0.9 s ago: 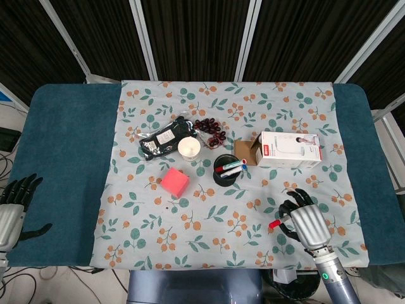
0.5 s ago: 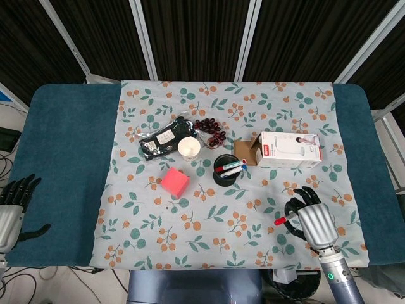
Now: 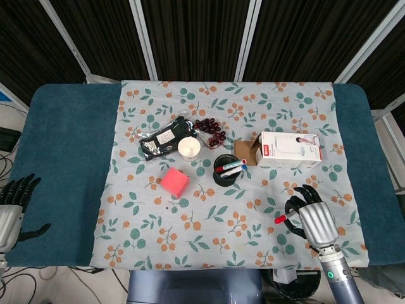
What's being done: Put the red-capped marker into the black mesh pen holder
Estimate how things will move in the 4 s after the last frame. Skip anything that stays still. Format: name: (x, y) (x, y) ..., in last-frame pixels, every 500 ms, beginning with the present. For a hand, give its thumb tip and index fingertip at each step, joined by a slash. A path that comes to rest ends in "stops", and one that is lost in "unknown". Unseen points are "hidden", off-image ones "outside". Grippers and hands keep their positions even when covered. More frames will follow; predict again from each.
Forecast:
red-capped marker: (289, 215) (275, 205) (249, 188) (233, 177) (223, 168) (229, 165) (224, 167) stops
right robot hand: (284, 219)/(287, 212) (270, 210)/(272, 203) (240, 192)/(245, 184) (226, 184)/(229, 171) (218, 176)/(216, 163) (224, 172)/(226, 160) (225, 170)/(230, 148) (236, 176)/(245, 143) (246, 183)/(258, 143)

